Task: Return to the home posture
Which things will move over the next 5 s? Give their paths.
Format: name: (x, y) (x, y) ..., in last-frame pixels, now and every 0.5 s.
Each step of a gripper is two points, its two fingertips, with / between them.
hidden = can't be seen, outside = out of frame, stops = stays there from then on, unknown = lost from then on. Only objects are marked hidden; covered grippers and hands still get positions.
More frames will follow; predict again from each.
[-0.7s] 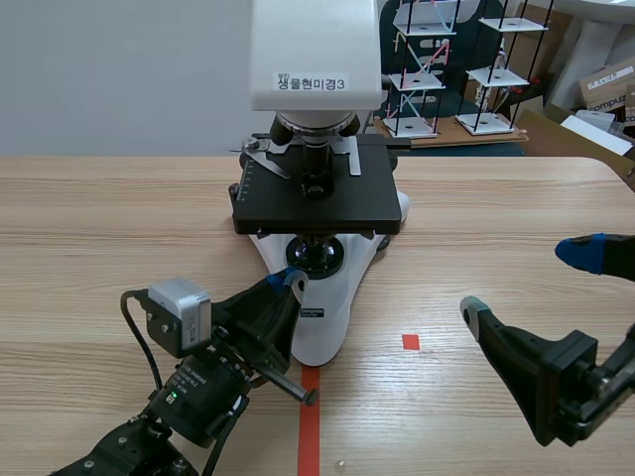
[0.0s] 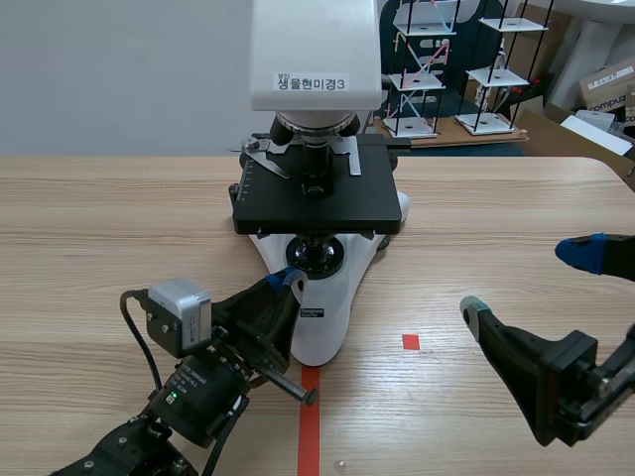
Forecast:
robot's left gripper: (303, 273)/(303, 273) (283, 269)/(283, 269) (238, 299)/(238, 299) (203, 301)/(215, 309) (162, 311)/(203, 355) (105, 266)/(178, 339) (103, 266)/(184, 346) (102, 270)/(183, 352) (99, 269)/(183, 344) (96, 279)/(179, 352) (96, 279)/(179, 352)

